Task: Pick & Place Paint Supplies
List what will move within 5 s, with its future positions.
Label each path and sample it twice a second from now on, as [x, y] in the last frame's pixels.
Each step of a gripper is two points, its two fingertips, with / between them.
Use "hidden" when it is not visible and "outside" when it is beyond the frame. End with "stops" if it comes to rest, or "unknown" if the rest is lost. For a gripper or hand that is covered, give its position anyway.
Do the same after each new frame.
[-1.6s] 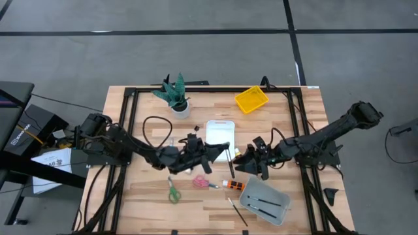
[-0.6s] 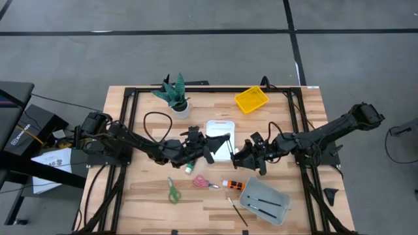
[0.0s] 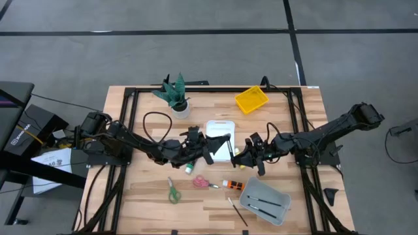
wide black paintbrush: [231, 152] [234, 161] [237, 171] [247, 186] [264, 198] [267, 198] [266, 200] [265, 202] [264, 204] stops
robot's left gripper: [227, 135]/[227, 136] [226, 135]/[228, 137] [224, 157]/[226, 161] [222, 165]/[224, 169] [222, 164]/[224, 168] [222, 167]/[224, 171] [222, 168]/[223, 173] [221, 169]/[223, 173] [221, 169]/[222, 173] stops
robot's right gripper: [232, 162]/[231, 161] [231, 159]/[231, 158] [232, 164]/[232, 164] [253, 197]/[253, 196] [271, 207]/[271, 206] [274, 205]/[274, 204] [273, 204]/[273, 203] [269, 209]/[269, 208] stops

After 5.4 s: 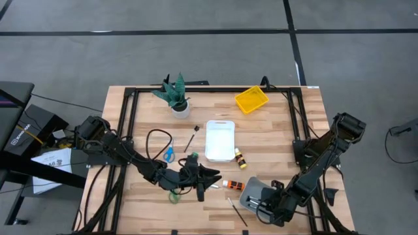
thin brown paintbrush: [238, 211] [238, 211] [238, 211] [238, 211] [238, 211] [238, 211] [238, 211] [238, 211] [237, 214] [228, 224] [234, 214]
robot's left gripper: [220, 172]/[222, 176] [220, 176]/[221, 181] [218, 189]/[218, 195] [225, 205]/[226, 211] [230, 202]/[230, 208] [230, 199]/[230, 204] [228, 200]/[227, 205] [225, 206]/[225, 207] [221, 216]/[221, 216] [212, 223]/[212, 223] [216, 213]/[216, 213]
robot's right gripper: [267, 210]/[267, 207] [267, 211]/[268, 206] [266, 207]/[266, 202] [266, 210]/[265, 205] [266, 210]/[265, 205] [265, 210]/[265, 205] [266, 210]/[265, 205] [266, 210]/[265, 205] [265, 209]/[265, 205] [262, 209]/[261, 204] [256, 207]/[255, 202]

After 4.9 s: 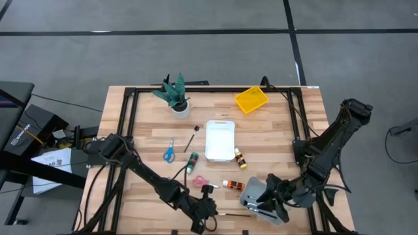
thin brown paintbrush: [233, 215] [236, 210] [244, 195] [246, 190] [246, 188] [247, 189] [249, 190] [250, 190] [251, 190] [254, 193] [263, 194]
robot's left gripper: [217, 215]/[217, 215] [219, 208]/[219, 208] [229, 196]/[229, 196] [231, 197]/[231, 197] [231, 198]/[231, 198] [231, 197]/[231, 197] [234, 197]/[234, 197] [235, 195]/[235, 195] [235, 195]/[235, 195] [225, 195]/[225, 197] [219, 198]/[219, 200]
robot's right gripper: [257, 207]/[257, 202] [251, 206]/[250, 201] [248, 200]/[246, 195] [248, 196]/[247, 191] [244, 193]/[243, 188] [244, 194]/[243, 189] [245, 194]/[244, 188] [246, 195]/[245, 189] [247, 195]/[247, 194] [252, 195]/[251, 195] [261, 197]/[261, 197]

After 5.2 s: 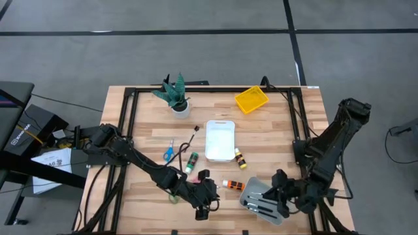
thin brown paintbrush: [266, 195] [268, 194] [262, 204] [262, 204] [262, 204] [264, 202] [266, 199] [266, 199] [266, 200] [265, 203] [262, 212]
robot's right gripper: [263, 196]/[263, 196] [263, 196]/[263, 195] [255, 204]/[255, 204] [256, 206]/[256, 205] [258, 206]/[258, 204] [260, 199]/[260, 199] [262, 191]/[262, 191] [262, 195]/[262, 195] [271, 210]/[271, 210] [263, 196]/[263, 196] [253, 183]/[253, 183]

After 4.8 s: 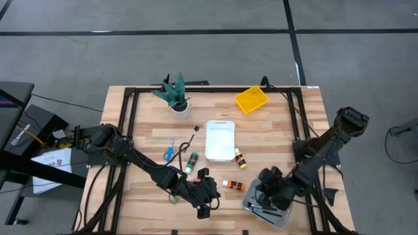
robot's left gripper: [220, 196]/[220, 197] [220, 196]/[220, 197] [220, 196]/[220, 197] [211, 197]/[211, 198] [171, 230]/[171, 231] [176, 206]/[176, 207] [177, 141]/[180, 143] [170, 146]/[173, 148] [166, 150]/[168, 150] [163, 154]/[165, 155] [162, 156]/[163, 156]
robot's right gripper: [256, 188]/[256, 188] [254, 181]/[254, 181] [254, 181]/[254, 181] [256, 165]/[256, 165] [258, 162]/[258, 161] [257, 161]/[257, 160] [256, 156]/[257, 155] stops

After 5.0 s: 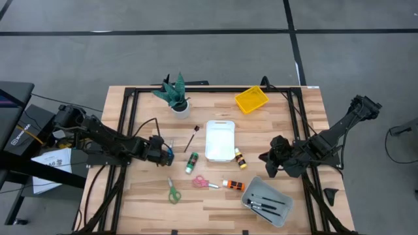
blue scissors: [169, 152] [168, 152] [177, 153] [196, 147] [213, 142] [221, 140] [219, 139] [219, 141] [217, 151] stops
robot's left gripper: [162, 156]/[163, 156] [163, 155]/[163, 155] [172, 157]/[172, 157] [189, 154]/[189, 154] [214, 145]/[214, 145] [216, 144]/[216, 144] [214, 144]/[214, 144] [215, 144]/[215, 144] [215, 142]/[217, 142] [229, 144]/[230, 145] [215, 208]/[216, 210]

